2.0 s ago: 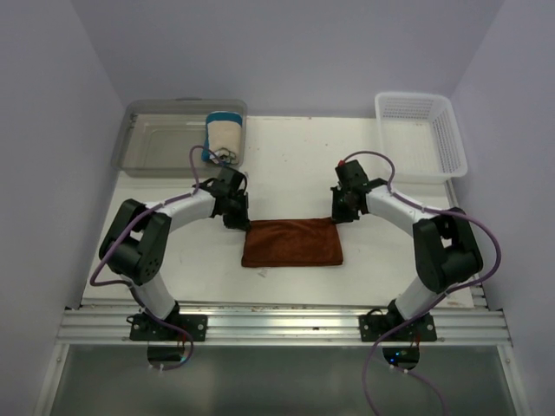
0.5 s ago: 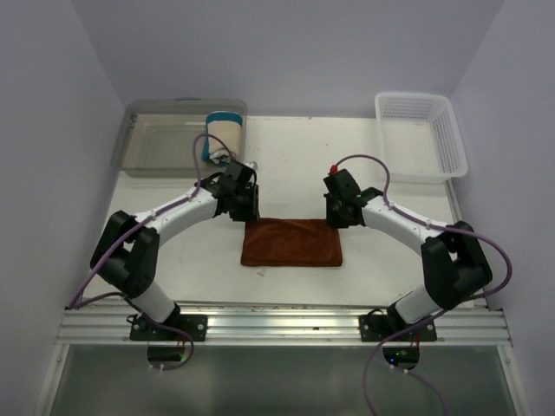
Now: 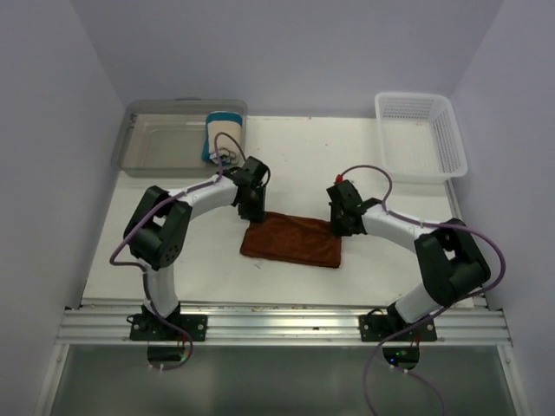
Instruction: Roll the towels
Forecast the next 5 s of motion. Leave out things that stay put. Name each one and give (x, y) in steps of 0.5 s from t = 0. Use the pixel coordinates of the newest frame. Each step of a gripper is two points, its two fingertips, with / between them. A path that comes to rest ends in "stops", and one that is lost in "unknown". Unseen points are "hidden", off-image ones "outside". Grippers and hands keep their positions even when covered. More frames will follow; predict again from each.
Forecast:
rust-brown towel: (292, 239) (279, 239) (279, 239) (281, 238) (279, 239) stops
robot's left gripper: (256, 220)/(261, 220) (264, 193)/(271, 194) (253, 207)/(255, 207) (252, 219)/(252, 219) (256, 201)/(256, 201) (248, 194)/(256, 194) (251, 197)/(258, 197) (256, 200)/(257, 200) (255, 195)/(255, 195) (251, 198)/(252, 198) (241, 193)/(251, 193)
robot's right gripper: (335, 234)/(335, 234) (314, 273)/(316, 273) (310, 249)/(312, 249) (313, 258)/(314, 257) (304, 268)/(305, 268) (316, 246)/(318, 246) (316, 247)/(318, 248) (315, 249)/(317, 249) (316, 251)/(318, 251) (318, 252)/(320, 252) (302, 243)/(303, 243)

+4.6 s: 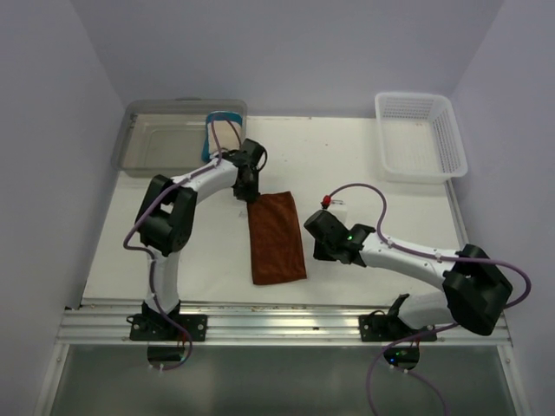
robot's left gripper: (249, 200)/(253, 200) (237, 195)/(247, 195) (247, 236)/(255, 235) (255, 233)/(262, 233) (245, 221)/(253, 221) (251, 249)/(258, 250) (247, 258)/(254, 258) (229, 237)/(238, 236) (216, 241)/(225, 239) (218, 244)/(228, 243) (219, 246)/(229, 245)
robot's right gripper: (318, 252)/(320, 252) (294, 240)/(295, 240) (285, 223)/(287, 223) (288, 222)/(290, 222) (289, 209)/(292, 209) (289, 256)/(293, 256) (292, 260)/(296, 260) (277, 262)/(286, 256) (274, 272)/(284, 261) (277, 268)/(277, 268) (277, 274)/(277, 274)

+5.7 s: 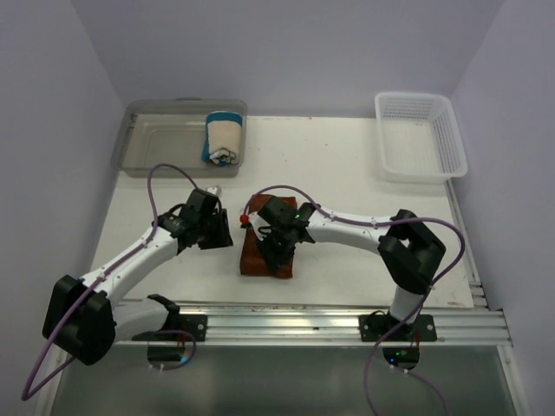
robot's left gripper: (222, 245)/(232, 243) (229, 256)/(237, 255) (227, 255)/(244, 253) (233, 256)/(248, 255) (223, 252)/(239, 249) (224, 249)/(240, 247) (233, 256)/(246, 254) (242, 258)/(242, 258) (242, 262)/(242, 262) stops
robot's right gripper: (271, 272)/(271, 271) (268, 271)/(269, 271) (267, 269)/(267, 269) (265, 267)/(266, 267) (266, 267)/(266, 267) (266, 267)/(266, 267) (266, 267)/(266, 267) (266, 266)/(267, 266) (263, 269)/(272, 257) (265, 274)/(273, 260) (259, 279)/(267, 265)

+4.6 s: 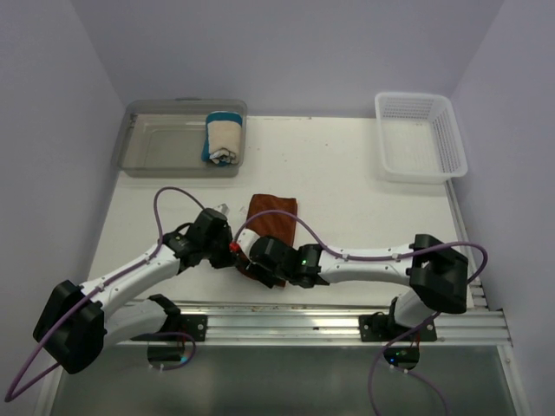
robot's left gripper: (242, 262)/(242, 262) (243, 263)/(243, 263) (243, 265)/(243, 265) (243, 264)/(243, 264) (228, 263)/(248, 255) (220, 258)/(237, 250) (222, 256)/(234, 251) (235, 268)/(241, 265) (241, 265)/(247, 262) (236, 269)/(242, 265) (236, 269)/(242, 266)
robot's right gripper: (260, 274)/(268, 261) (261, 279)/(269, 266) (256, 287)/(263, 274) (258, 281)/(258, 280) (254, 280)/(254, 279) (253, 278)/(253, 278) (253, 276)/(253, 276) (257, 274)/(257, 274) (258, 275)/(258, 275) (258, 274)/(261, 272) (266, 264)/(266, 264)

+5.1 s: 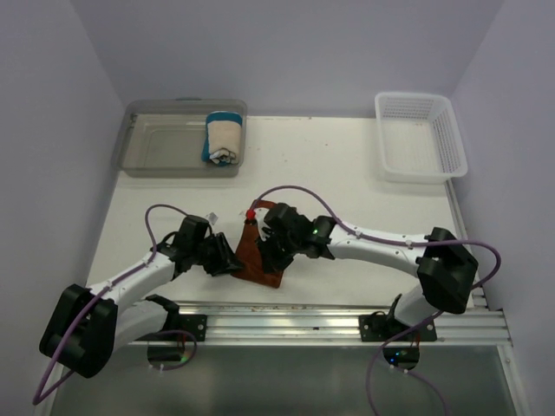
robot's left gripper: (236, 269)/(242, 265) (236, 269)/(242, 266) (235, 269)/(242, 266) (234, 270)/(241, 266) (234, 270)/(241, 266) (234, 270)/(240, 266) (229, 264)/(243, 257) (223, 257)/(237, 250) (218, 260)/(236, 252) (219, 277)/(236, 267) (227, 274)/(241, 265)
robot's right gripper: (264, 271)/(264, 271) (269, 279)/(269, 279) (266, 278)/(266, 278) (258, 281)/(262, 274) (258, 284)/(262, 275) (256, 283)/(261, 274) (258, 275)/(258, 274) (254, 280)/(254, 280) stops

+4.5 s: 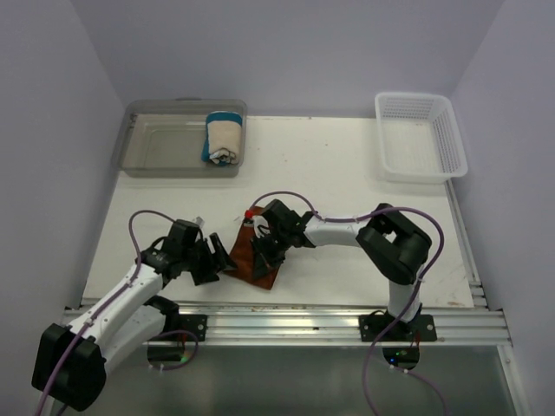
robot's left gripper: (219, 277)/(236, 267) (227, 274)/(241, 265) (233, 269)/(236, 267) (233, 269)/(236, 267) (233, 269)/(236, 268) (233, 270)/(235, 268) (226, 272)/(239, 263) (221, 261)/(235, 252) (217, 265)/(235, 254) (217, 272)/(237, 261) (223, 274)/(239, 264)
robot's right gripper: (254, 278)/(254, 278) (255, 278)/(255, 278) (255, 277)/(260, 274) (260, 270)/(265, 264) (259, 285)/(265, 274) (258, 289)/(261, 281) (259, 285)/(259, 285) (254, 282)/(254, 282) (252, 282)/(252, 282) (253, 280)/(253, 280) (255, 279)/(255, 279)

